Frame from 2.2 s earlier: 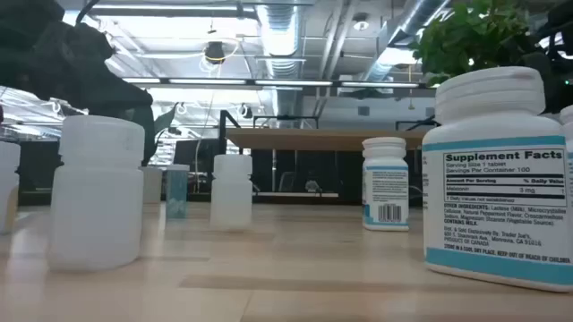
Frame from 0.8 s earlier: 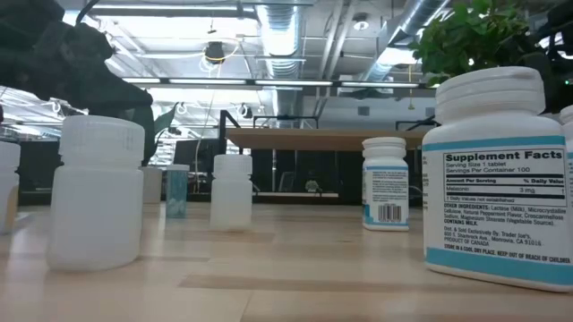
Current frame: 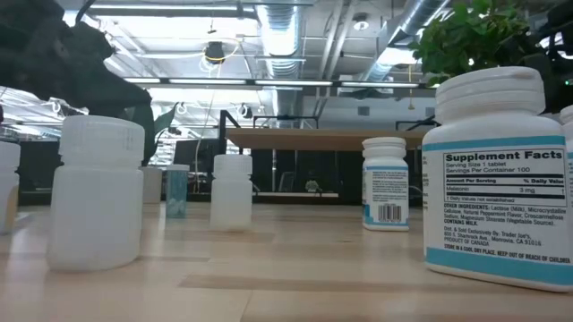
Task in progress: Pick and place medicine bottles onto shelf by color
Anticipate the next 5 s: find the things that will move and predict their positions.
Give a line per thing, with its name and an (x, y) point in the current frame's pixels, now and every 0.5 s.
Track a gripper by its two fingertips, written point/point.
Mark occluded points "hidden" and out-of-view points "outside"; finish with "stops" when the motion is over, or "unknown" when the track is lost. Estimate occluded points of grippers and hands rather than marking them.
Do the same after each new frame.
robot's left gripper: (149, 100)/(148, 98) (154, 98)/(147, 83) (153, 44)/(137, 25) (166, 19)/(151, 5) (176, 37)/(161, 23) (173, 33)/(156, 15) (177, 37)/(163, 22) (190, 47)/(188, 31) (182, 63)/(166, 46) (190, 89)/(179, 77) (160, 110)/(142, 101)
robot's right gripper: (441, 115)/(439, 118) (440, 113)/(439, 118) outside/(462, 1) outside (541, 14)/(538, 25) outside outside (570, 82)/(570, 95) (548, 73)/(554, 90) outside outside

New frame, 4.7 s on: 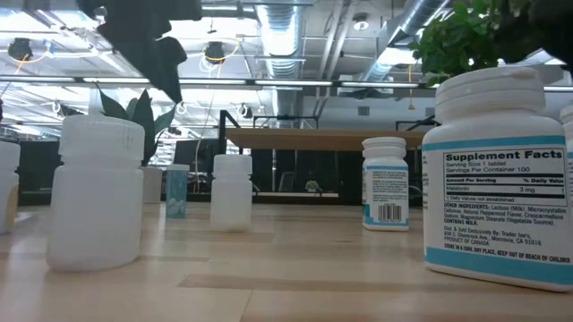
pink pill bottle: hidden hidden hidden hidden hidden hidden (425, 51) (366, 90) (359, 119) (359, 120) (365, 126)
robot's left gripper: (178, 102)/(162, 90) (163, 109)/(145, 103) (163, 109)/(147, 102) (164, 109)/(148, 103) (165, 109)/(148, 103) (159, 111)/(136, 101) (164, 119)/(139, 112) (171, 143)/(145, 139) (183, 163)/(159, 165) stops
robot's right gripper: outside outside outside outside outside outside (415, 47)/(421, 53) (362, 88)/(367, 90) (358, 114)/(363, 115) (360, 114)/(365, 114) (364, 121)/(369, 121)

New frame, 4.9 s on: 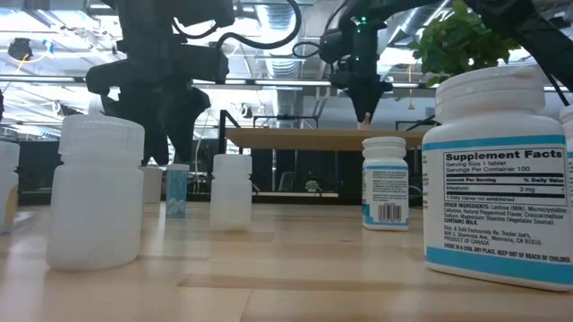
pink pill bottle: (364, 126) (366, 127) hidden hidden hidden hidden (358, 31) hidden (381, 45) (363, 82) (343, 118)
robot's left gripper: (186, 162)/(163, 164) (186, 162)/(163, 164) (184, 162)/(161, 164) (184, 162)/(161, 164) (184, 162)/(162, 164) (186, 161)/(164, 165) (188, 161)/(165, 165) (189, 161)/(165, 165) (192, 160)/(166, 165) (196, 159)/(168, 165) (201, 158)/(174, 164)
robot's right gripper: (364, 121)/(368, 121) (362, 121)/(371, 122) (358, 115)/(369, 116) (354, 119)/(356, 121) (357, 136)/(356, 136) (352, 138)/(353, 139) (337, 78)/(339, 79) (370, 2)/(373, 3) (380, 14)/(385, 16) (359, 84)/(364, 84) (337, 115)/(342, 115)

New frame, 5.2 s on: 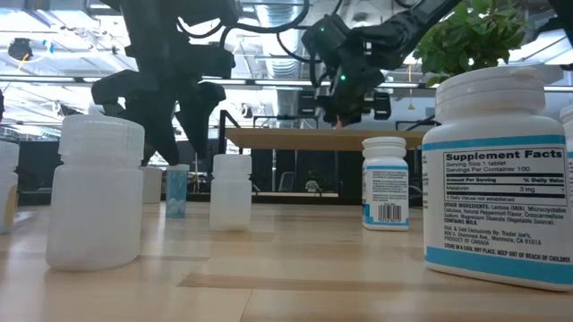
blue pill bottle: (176, 191) (176, 191) (176, 191) (176, 191) (176, 191) (176, 191) (176, 191) (176, 191) (206, 147) (242, 92) (280, 80)
robot's left gripper: (202, 157)/(175, 164) (203, 157)/(175, 164) (203, 157)/(175, 164) (203, 157)/(175, 164) (202, 157)/(173, 165) (189, 161)/(160, 166) (180, 178)/(150, 182) (184, 176)/(163, 179) (181, 170)/(172, 171) (241, 56)/(235, 53) (283, 71)/(281, 69)
robot's right gripper: (334, 121)/(340, 121) (336, 119)/(341, 119) (326, 118)/(340, 118) (323, 107)/(344, 108) (340, 24)/(358, 32) (496, 35)/(510, 50) (566, 17)/outside (560, 11)/(571, 32) stops

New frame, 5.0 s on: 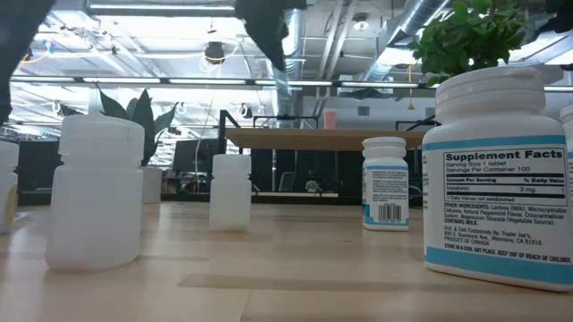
blue pill bottle: (280, 80) (311, 102) (310, 109) (301, 114) stops
robot's left gripper: (283, 71)/(281, 69) (312, 93)/(312, 93) (311, 99)/(311, 99) (303, 103)/(303, 102) (302, 104)/(302, 102) (295, 96)/(295, 95) (267, 41)/(265, 34) (251, 17)/(248, 4) outside outside outside
robot's right gripper: (558, 7)/(569, 28) (553, 9)/(563, 29) (550, 3)/(560, 23) (550, 2)/(559, 22) (550, 2)/(559, 21) (550, 2)/(559, 21) (521, 40)/(516, 55) (480, 117)/(476, 123) (457, 147)/(451, 150) (445, 182)/(441, 178) (443, 179)/(442, 177)

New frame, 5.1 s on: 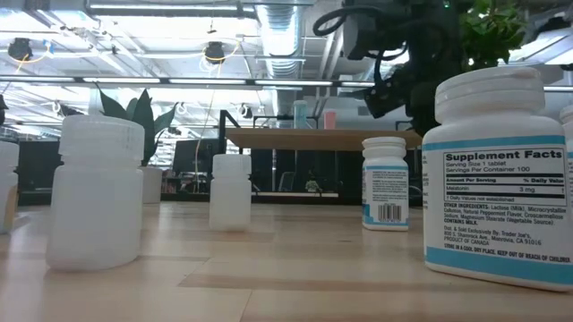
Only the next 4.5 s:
yellow pill bottle: hidden (373, 89) (353, 91) (351, 105) (349, 104) (352, 109) (355, 113) stops
robot's right gripper: (444, 178)/(443, 177) (392, 83)/(392, 88) (358, 85)/(359, 87) (352, 96)/(353, 96) (352, 96)/(352, 96) (352, 97)/(352, 97) (351, 96)/(351, 96) (347, 63)/(352, 64) (415, 45)/(420, 54) (374, 83)/(383, 90)

